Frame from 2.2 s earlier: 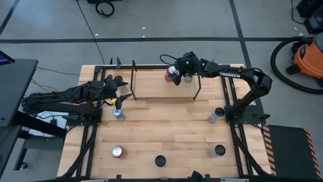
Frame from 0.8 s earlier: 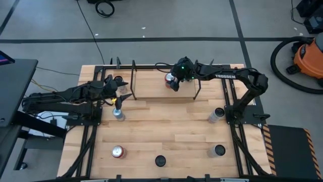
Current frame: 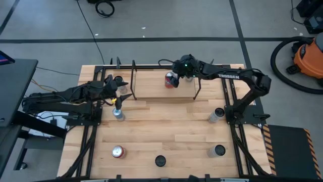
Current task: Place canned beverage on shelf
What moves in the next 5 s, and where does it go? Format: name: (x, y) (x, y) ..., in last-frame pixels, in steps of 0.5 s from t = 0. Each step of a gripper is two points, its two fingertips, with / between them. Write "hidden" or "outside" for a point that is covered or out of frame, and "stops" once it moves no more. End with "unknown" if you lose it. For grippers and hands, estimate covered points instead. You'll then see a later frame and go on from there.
robot's right gripper: (166, 77)/(170, 67) (166, 78)/(170, 69) (168, 77)/(170, 72) (169, 77)/(170, 76) (172, 77)/(172, 77) (173, 75)/(173, 75) (173, 76)/(173, 76) (173, 73)/(173, 73) stops

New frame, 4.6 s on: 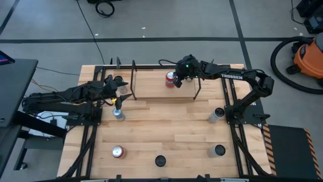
robot's right gripper: (174, 73)/(174, 73) (175, 72)/(175, 72) (171, 83)/(172, 83) (170, 87)/(170, 87) (170, 85)/(170, 85) (171, 79)/(171, 79) (172, 78)/(172, 78) (175, 76)/(175, 76) (191, 70)/(191, 69) (193, 68)/(193, 68) (195, 68)/(195, 68)

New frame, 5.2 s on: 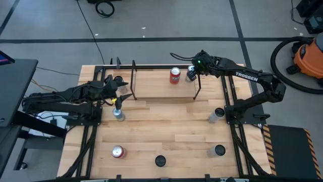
robot's left gripper: (129, 84)/(132, 94) (129, 84)/(132, 94) (129, 84)/(132, 94) (129, 83)/(132, 94) (129, 80)/(133, 90) (129, 80)/(133, 90) (117, 74)/(125, 81) (116, 73)/(125, 77) (116, 76)/(124, 81) (116, 79)/(124, 83) (117, 80)/(123, 84)
robot's right gripper: (195, 68)/(195, 68) (191, 68)/(191, 68) (191, 69)/(191, 69) (191, 69)/(191, 69) (184, 83)/(184, 82) (181, 88)/(181, 85) (180, 90)/(181, 84) stops

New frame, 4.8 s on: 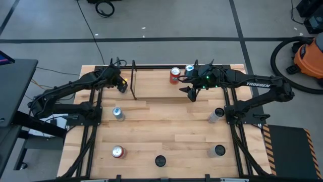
clear bottle with black lid: (121, 85) (120, 77) (129, 74) (141, 71) (153, 68) (156, 73) (158, 75) stops
robot's left gripper: (117, 79)/(124, 83) (115, 71)/(122, 76) (115, 56)/(123, 61) (135, 56)/(141, 62) (150, 61)/(155, 68) (155, 66)/(159, 73) (156, 67)/(160, 74) (158, 69)/(161, 76) (156, 67)/(160, 74) (157, 68)/(161, 75) (158, 64)/(162, 72)

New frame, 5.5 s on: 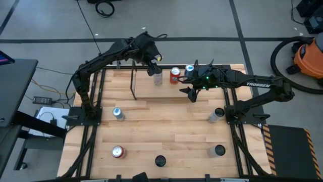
robot's left gripper: (153, 60)/(158, 68) (142, 68)/(146, 76) (136, 76)/(140, 85) (134, 82)/(138, 93) (125, 84)/(129, 94) (113, 94)/(119, 102) (112, 103)/(119, 110) (116, 107)/(122, 115) stops
robot's right gripper: (179, 90)/(182, 83) (179, 99)/(180, 91) (180, 106)/(180, 98) (181, 114)/(181, 105) (180, 122)/(179, 114) (179, 123)/(179, 115) stops

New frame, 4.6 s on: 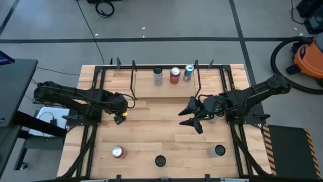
slim blue and silver can: (119, 114) (120, 114) (122, 115) (122, 115) (126, 113) (133, 109) (142, 105) (149, 105) (154, 104) stops
robot's left gripper: (116, 108)/(122, 115) (117, 108)/(122, 116) (116, 109)/(122, 117) (117, 110)/(121, 116) (119, 109)/(123, 116) (128, 100)/(132, 107) (136, 97)/(138, 106) (148, 97)/(148, 106) (152, 96)/(149, 106) (156, 96)/(153, 105) (158, 95)/(155, 105)
robot's right gripper: (179, 123)/(178, 115) (180, 126)/(178, 117) (180, 126)/(178, 118) (180, 126)/(178, 117) (179, 125)/(178, 116) (176, 120)/(175, 111) (167, 117)/(166, 108) (164, 115)/(161, 106) (161, 110)/(160, 101) (161, 108)/(160, 100) (160, 106)/(158, 97)

